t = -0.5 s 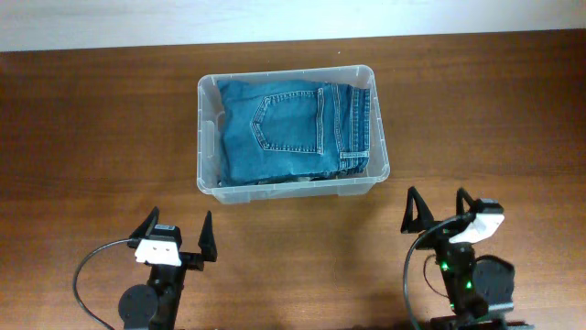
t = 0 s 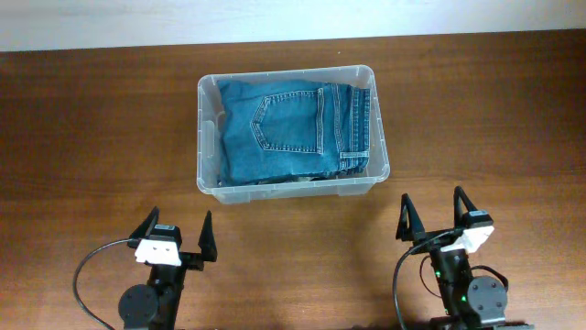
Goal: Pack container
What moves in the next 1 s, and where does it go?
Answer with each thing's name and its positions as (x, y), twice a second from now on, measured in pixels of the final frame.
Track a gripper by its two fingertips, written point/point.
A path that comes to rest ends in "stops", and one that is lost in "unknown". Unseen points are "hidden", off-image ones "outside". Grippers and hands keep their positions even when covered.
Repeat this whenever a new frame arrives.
robot's right gripper: (404, 192)/(451, 186) (414, 195)/(461, 195) (414, 195)/(461, 195)

